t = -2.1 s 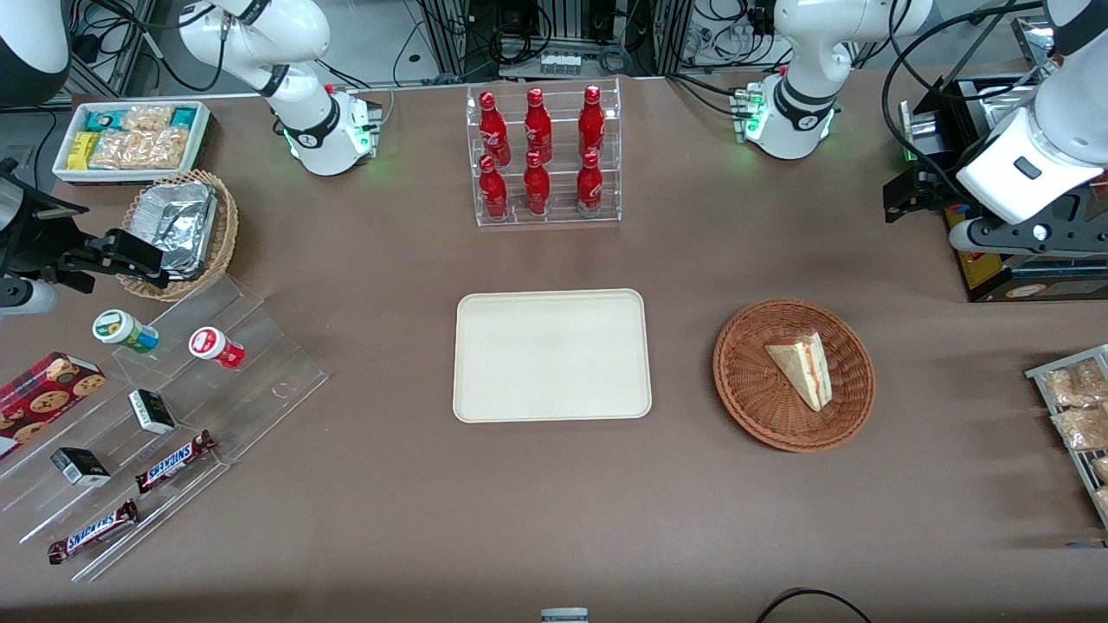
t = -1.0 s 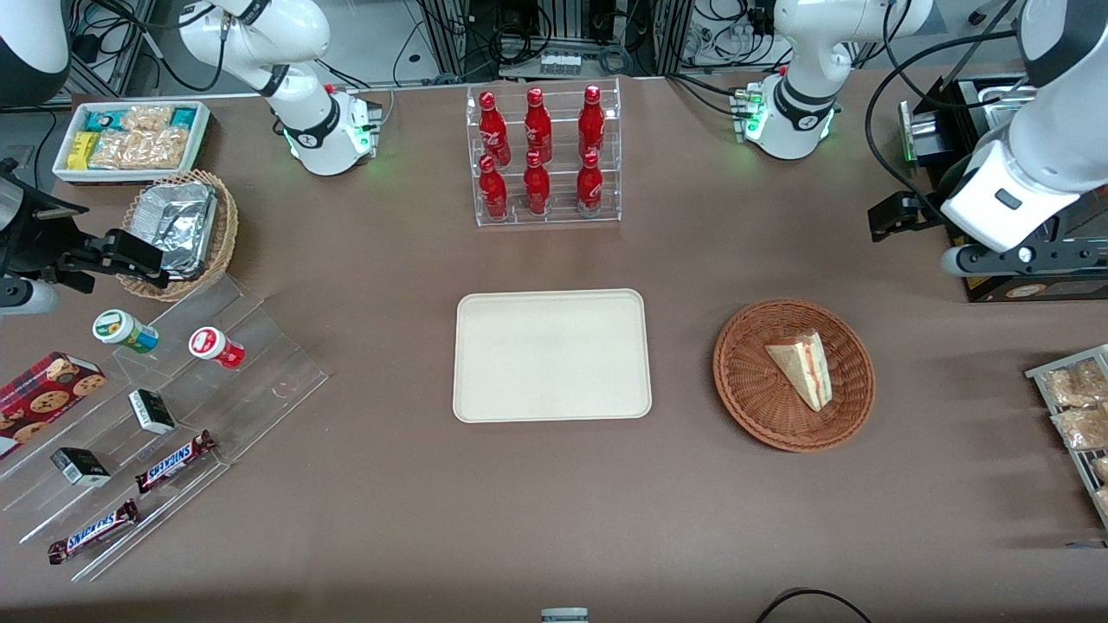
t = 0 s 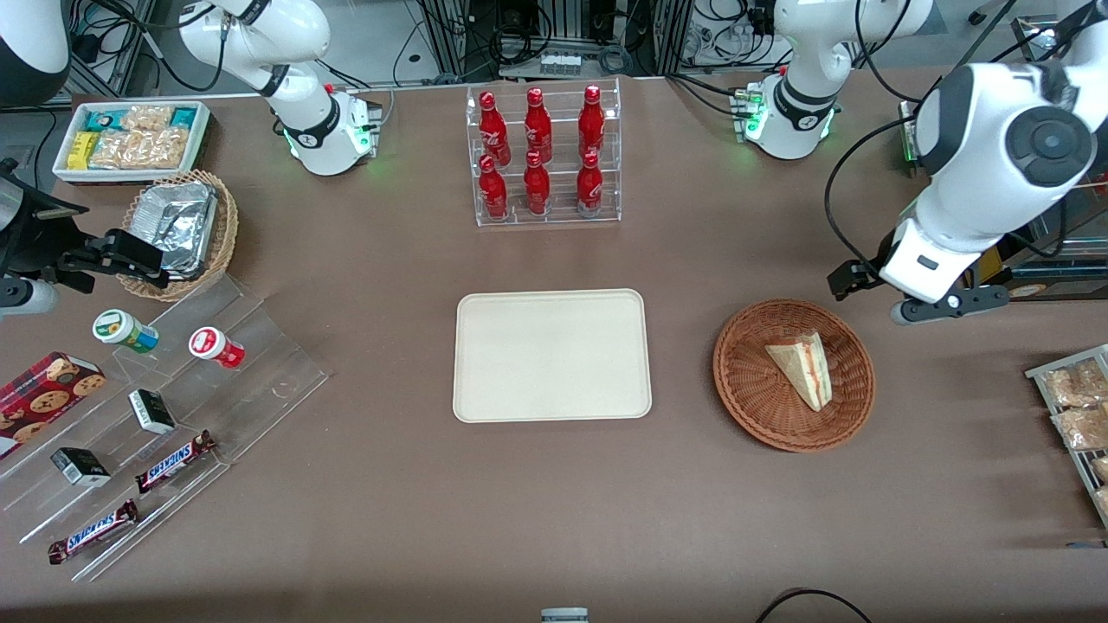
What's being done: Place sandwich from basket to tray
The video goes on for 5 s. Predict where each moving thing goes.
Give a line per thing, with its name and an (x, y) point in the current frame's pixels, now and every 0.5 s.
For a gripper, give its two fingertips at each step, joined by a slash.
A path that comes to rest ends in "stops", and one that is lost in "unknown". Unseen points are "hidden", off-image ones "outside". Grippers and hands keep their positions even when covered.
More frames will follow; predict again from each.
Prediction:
triangular sandwich: (802, 369) (802, 369) (802, 369) (802, 369) (802, 369) (802, 369) (802, 371) (807, 370) (816, 358) (807, 343) (752, 327)
gripper: (841, 294)/(899, 283) (829, 310)/(879, 294) (818, 322)/(861, 301) (804, 332)/(846, 312) (796, 345)/(836, 325) (791, 357)/(827, 339) (798, 357)/(812, 350) (803, 357)/(809, 354) (826, 342)/(832, 340) (813, 324)/(819, 323) (754, 294)/(761, 294)

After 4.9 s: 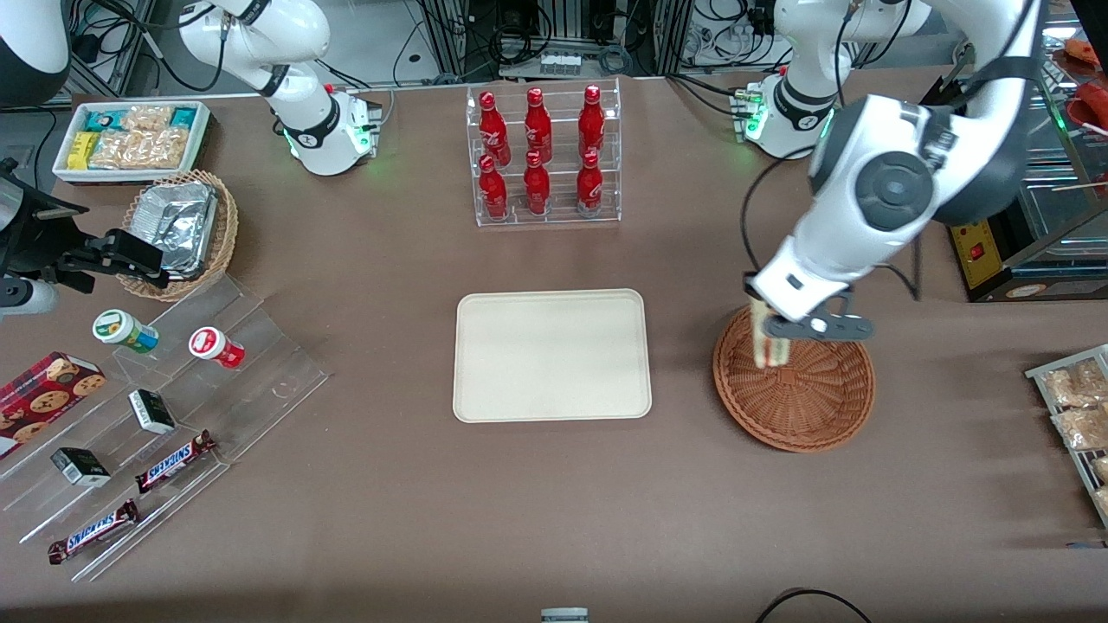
triangular sandwich: (769, 332) (697, 310) (641, 313) (619, 327) (603, 337) (597, 342) stops
gripper: (772, 302)/(778, 302) (701, 274)/(707, 275) (635, 278)/(641, 279) (619, 297)/(625, 298) (602, 304)/(608, 305) (593, 312)/(598, 313) (589, 315)/(594, 315) (590, 322)/(595, 323) (592, 329)/(597, 330) (584, 330)/(602, 331) (568, 329)/(614, 331)

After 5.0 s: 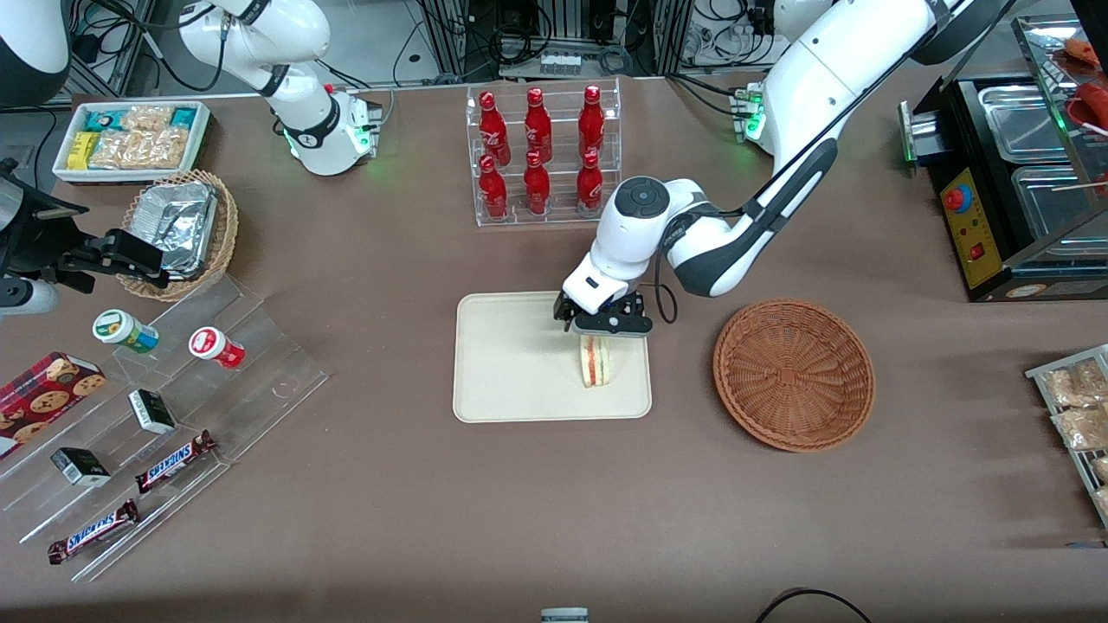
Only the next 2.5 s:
gripper: (569, 329)/(614, 331) (581, 325)/(630, 324) (593, 303)/(644, 296) (637, 280)/(694, 274) (726, 256)/(790, 254) (830, 229)/(901, 233)

